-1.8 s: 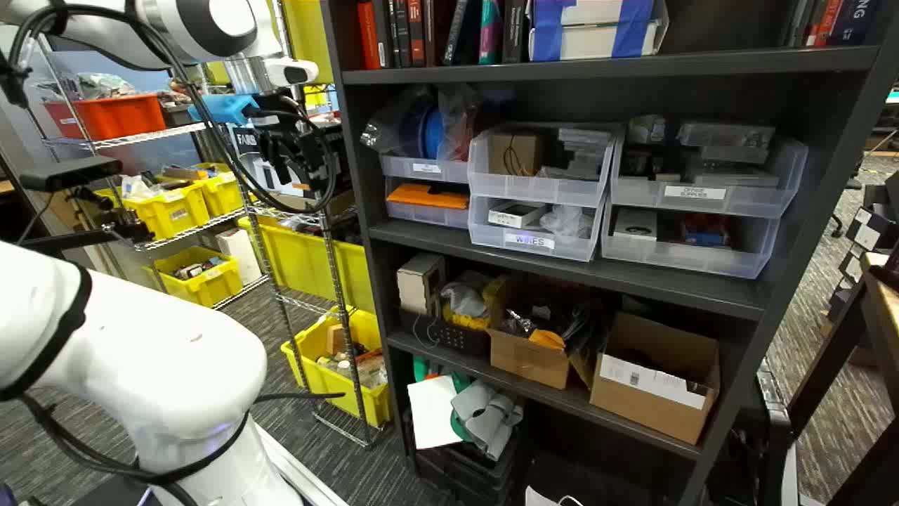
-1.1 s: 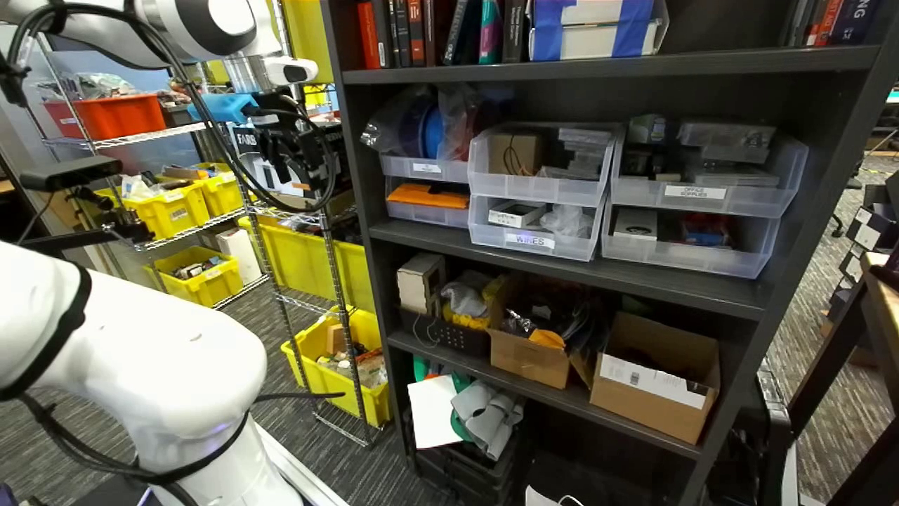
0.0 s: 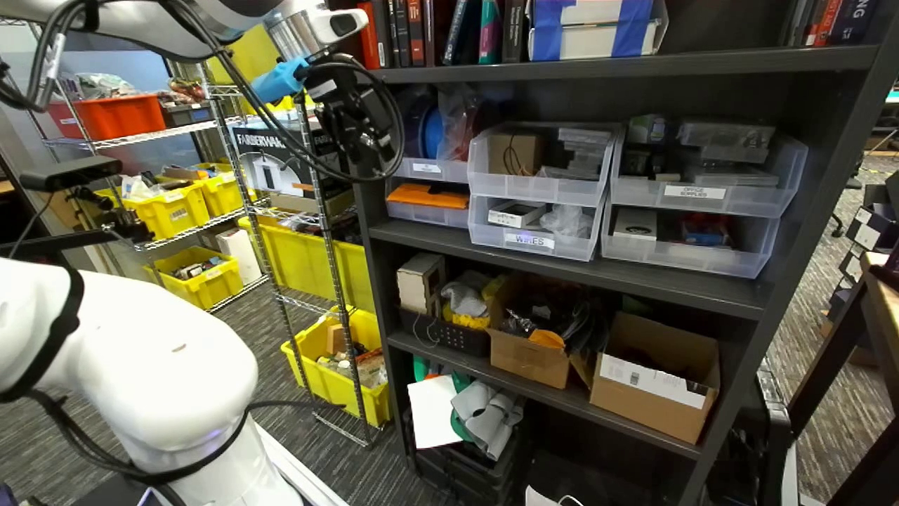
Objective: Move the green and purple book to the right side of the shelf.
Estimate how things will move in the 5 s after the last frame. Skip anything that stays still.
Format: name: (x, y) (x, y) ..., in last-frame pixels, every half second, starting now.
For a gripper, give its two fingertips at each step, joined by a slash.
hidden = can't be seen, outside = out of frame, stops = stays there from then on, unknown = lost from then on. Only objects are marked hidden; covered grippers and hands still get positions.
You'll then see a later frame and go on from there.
gripper: (390, 160)/(360, 163) (429, 111)/(395, 121) (447, 64)/(410, 78) (469, 36)/(431, 53) (495, 14)/(455, 30) (508, 8)/(467, 23) (506, 7)/(467, 19) (500, 16)/(463, 27) (503, 14)/(466, 24) (503, 16)/(466, 26) (499, 27)/(462, 35)

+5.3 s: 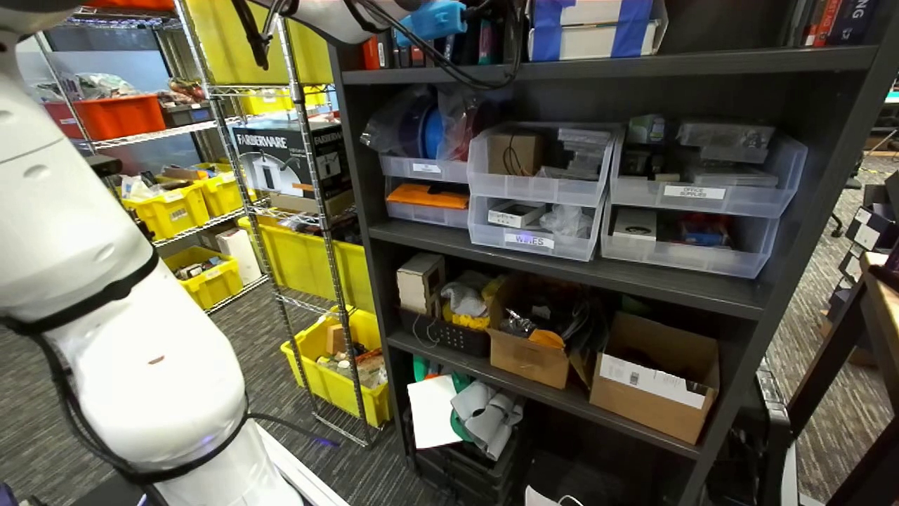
green and purple book: (490, 20) (488, 20) (486, 19) (476, 17) (460, 15) (447, 15) (439, 16) (434, 17) (428, 20) (423, 23) (418, 32)
gripper: (501, 29)/(465, 37) (498, 33)/(472, 38) (483, 37)/(473, 39) (474, 38)/(464, 40) (454, 39)/(445, 41) (438, 41)/(429, 42) (429, 51)/(420, 52) (424, 55)/(415, 56) (418, 59)/(409, 60) (410, 63)/(401, 63) (405, 68)/(396, 68)

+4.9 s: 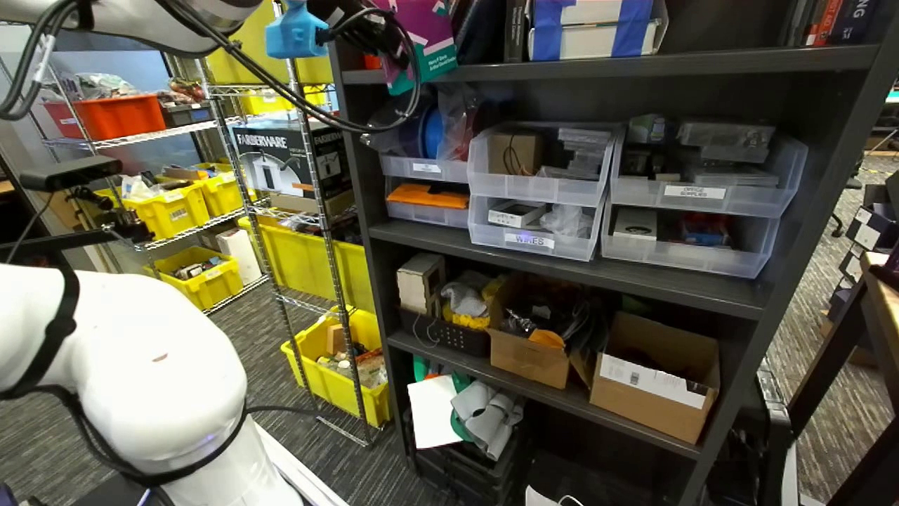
green and purple book: (419, 25) (418, 52) (417, 79) (411, 114) (401, 153) (398, 178) (407, 177) (420, 176) (438, 164) (462, 142) (489, 116)
gripper: (406, 67)/(397, 67) (401, 72)/(392, 72) (397, 117)/(390, 116) (397, 138)/(390, 137) (400, 152)/(394, 149) (407, 147)/(401, 145) (415, 145)/(409, 142) (431, 147)/(426, 143) (448, 133)/(443, 129) (473, 110)/(467, 105) (504, 77)/(496, 74)

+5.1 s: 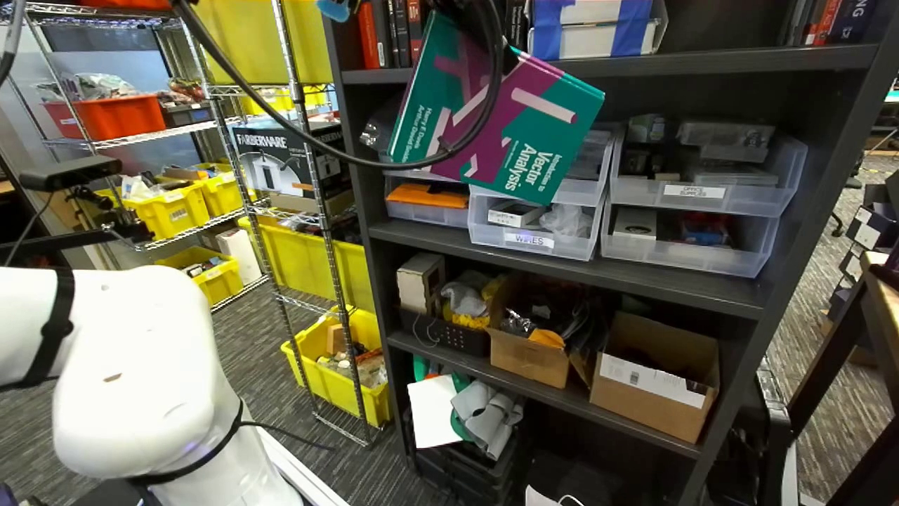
green and purple book: (496, 108) (519, 88) (539, 70) (566, 50) (607, 24) (618, 8) (652, 5) (693, 3) (718, 3) (728, 3) (737, 3)
gripper: (511, 68)/(503, 65) (539, 41)/(528, 41) (563, 24)/(550, 25) outside outside outside outside outside outside outside outside

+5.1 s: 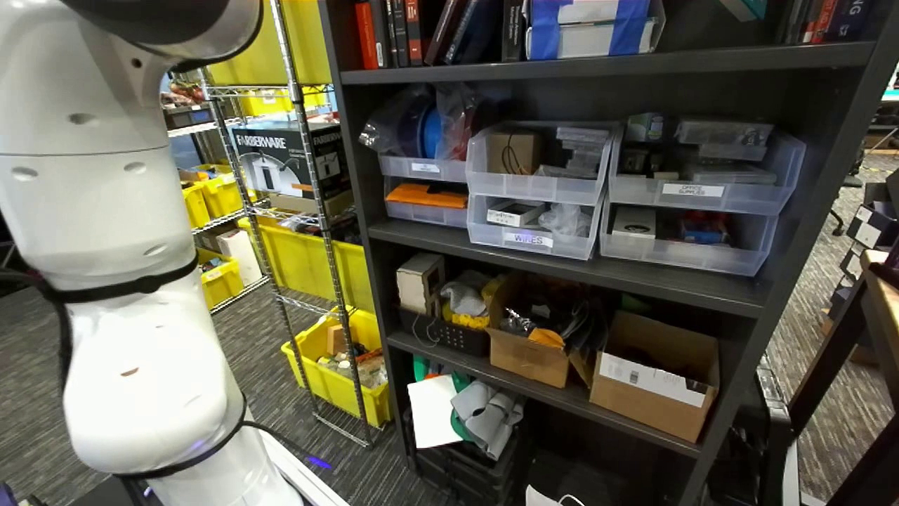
green and purple book: (739, 3) (727, 3) (716, 4) (710, 4) (711, 4) (707, 5) (695, 8) (684, 10) stops

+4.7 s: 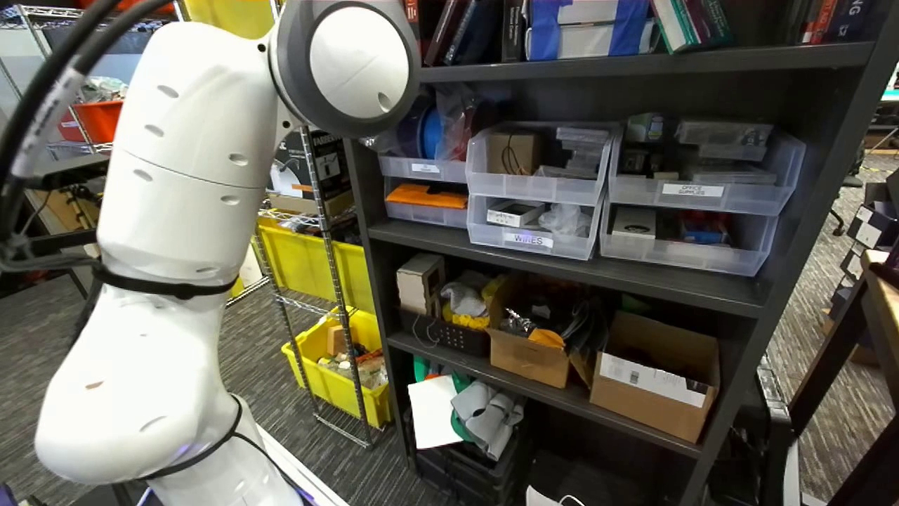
green and purple book: (685, 10) (685, 12) (705, 37) stops
gripper: outside outside outside outside outside outside (592, 0)/outside (568, 5)/outside (547, 0)/outside outside outside

